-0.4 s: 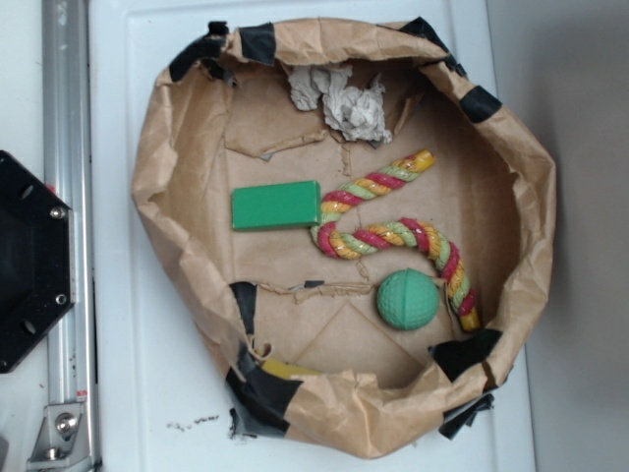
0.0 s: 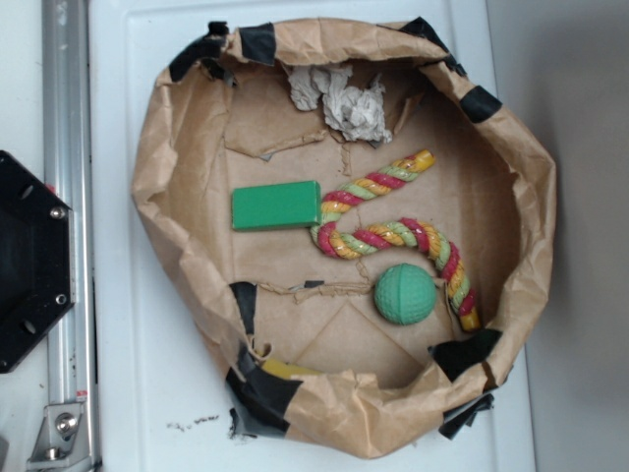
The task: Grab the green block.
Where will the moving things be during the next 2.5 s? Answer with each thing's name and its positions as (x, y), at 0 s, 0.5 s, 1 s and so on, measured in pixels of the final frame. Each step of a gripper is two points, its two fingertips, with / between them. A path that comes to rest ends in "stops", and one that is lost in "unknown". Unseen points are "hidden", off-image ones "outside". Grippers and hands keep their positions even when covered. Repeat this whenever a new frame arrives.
black robot gripper: outside (234, 267)/(241, 169) (295, 264)/(297, 165) (300, 277)/(301, 173) (305, 290)/(306, 181) (310, 300)/(310, 187)

